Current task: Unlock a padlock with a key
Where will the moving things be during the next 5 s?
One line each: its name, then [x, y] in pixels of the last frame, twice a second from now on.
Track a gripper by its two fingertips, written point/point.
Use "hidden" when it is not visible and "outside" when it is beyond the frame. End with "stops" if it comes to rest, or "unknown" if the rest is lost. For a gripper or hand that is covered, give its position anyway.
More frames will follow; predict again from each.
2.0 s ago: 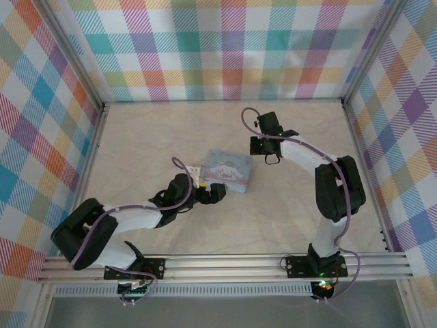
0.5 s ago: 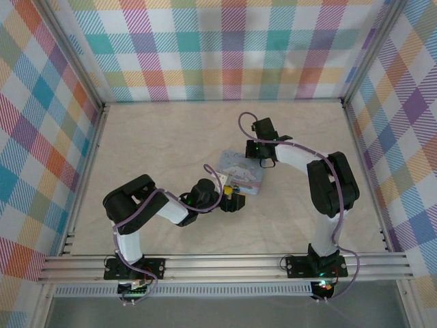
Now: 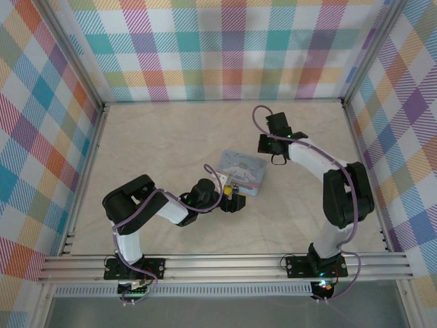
light blue cartoon tin box: [240, 173] [239, 171] [237, 169] [234, 167] [231, 166] [230, 165] [229, 164] stops
small blue padlock: [236, 189] [236, 188] [238, 186] [237, 185] [235, 184] [231, 182] [231, 180] [230, 179] hidden hidden hidden
robot's left gripper: [232, 188]/[246, 196] [232, 188]/[247, 196] [238, 189]/[250, 197] [233, 185]/[247, 192] [232, 184]/[246, 190] [229, 181]/[241, 184] [229, 180]/[241, 183] [230, 180]/[241, 182] [228, 181]/[235, 182] stops
robot's right gripper: [267, 143]/[268, 143] [272, 158]/[272, 158] [263, 162]/[263, 162] [261, 163]/[261, 163] [258, 164]/[258, 164] [256, 164]/[256, 164] stops

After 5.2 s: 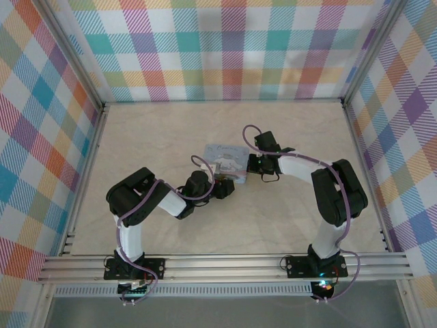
robot's left gripper: [228, 181]/[234, 182] [225, 182]/[228, 183] [225, 182]/[229, 183] [230, 180]/[235, 180] [222, 181]/[226, 181] [223, 180]/[224, 180] [225, 179]/[226, 179] [227, 177]/[228, 177] [227, 176]/[229, 175] [228, 175]/[229, 175] [230, 173]/[232, 173]
robot's right gripper: [252, 165]/[253, 165] [252, 166]/[252, 166] [251, 166]/[251, 166] [251, 165]/[252, 165] [250, 166]/[250, 166] [250, 167]/[250, 167] [247, 161]/[247, 161] [251, 156]/[251, 156] [267, 158]/[268, 158] [267, 155]/[268, 155] [265, 160]/[265, 160]

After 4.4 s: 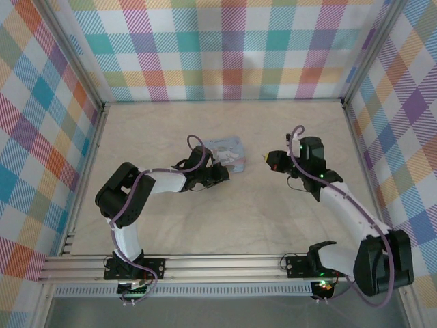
light blue cartoon tin box: [223, 156] [225, 155] [227, 155] [229, 154] [229, 152] [230, 152] [230, 152] stops
small silver key: [263, 156] [261, 163] [257, 170] [244, 177] [240, 176] [238, 174] [238, 172] [238, 170] [239, 169] stops
robot's left gripper: [228, 175]/[229, 175] [230, 174]/[231, 173] [231, 173]/[233, 172] [233, 168]/[234, 168] [234, 166]/[235, 165] [234, 164]/[235, 163] [235, 163]/[236, 163] [235, 163]/[236, 162] stops
robot's right gripper: [268, 154]/[268, 154] [266, 158]/[266, 158] [263, 167]/[263, 167] [249, 174]/[249, 174] [245, 174]/[245, 174] [243, 172]/[243, 172] [242, 170]/[242, 170] [242, 169]/[242, 169] [243, 167]/[243, 167] stops

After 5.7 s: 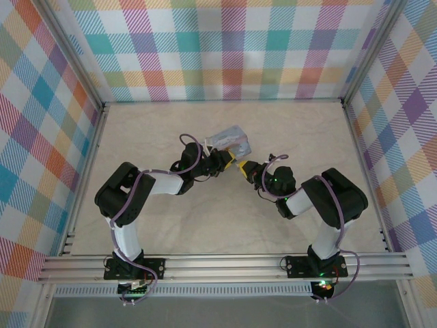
robot's right gripper: [242, 162]/[242, 162] [241, 162]/[241, 162] [240, 162]/[240, 162] [239, 161]/[239, 161] [238, 161]/[238, 161] [238, 158]/[238, 158] [236, 156]/[236, 156] stops

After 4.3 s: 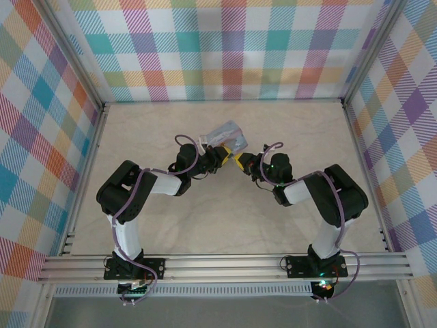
light blue cartoon tin box: [224, 141] [224, 141] [224, 141] [222, 140] [223, 140] [223, 141] [225, 147] [228, 157] stops
small blue padlock: [231, 156] [231, 155] [230, 155] [228, 154] [229, 154] [229, 154] [230, 163] [232, 175] [232, 175] [232, 174] hidden
small silver key: [234, 158] [233, 158] [232, 158] [230, 157] [231, 156] [230, 156] [232, 165] [234, 178] [234, 179] [233, 179] hidden
robot's left gripper: [231, 152]/[232, 151] [232, 152]/[232, 151] [230, 151]/[231, 150] [229, 151]/[229, 150] [229, 150]/[230, 149] [228, 151]/[229, 150] [234, 162]/[235, 161] [232, 173]/[233, 172] stops
robot's right gripper: [237, 154]/[237, 155] [236, 155]/[236, 155] [235, 154]/[235, 154] [234, 153]/[234, 154] [234, 152]/[234, 152] [232, 152]/[232, 152] [242, 156]/[242, 161] [250, 170]/[253, 173] [251, 180]/[256, 182] [236, 182]/[245, 180] [228, 180]/[237, 176]

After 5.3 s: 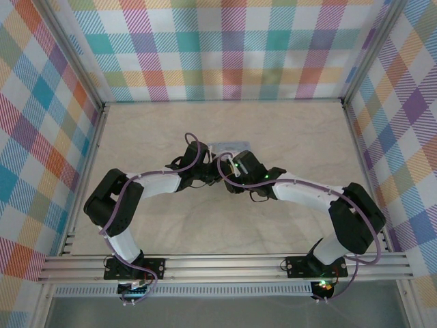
light blue cartoon tin box: [229, 159] [230, 159] [229, 159] [230, 162] [230, 166] [231, 167] [232, 167] [232, 166] stops
robot's left gripper: [232, 171]/[233, 171] [232, 171]/[233, 171] [230, 172]/[233, 170] [222, 181]/[228, 177] [210, 177]/[218, 172] [216, 181]/[223, 177] [224, 186]/[230, 183] [229, 184]/[230, 183] [230, 181]/[231, 181] stops
robot's right gripper: [229, 180]/[237, 176] [231, 179]/[235, 177] [233, 178]/[233, 178] [230, 188]/[230, 188] [228, 190]/[228, 190] [231, 190]/[231, 190] [230, 191]/[231, 191] [227, 194]/[233, 190] [232, 188]/[238, 185] [233, 194]/[235, 193] [232, 188]/[232, 188]

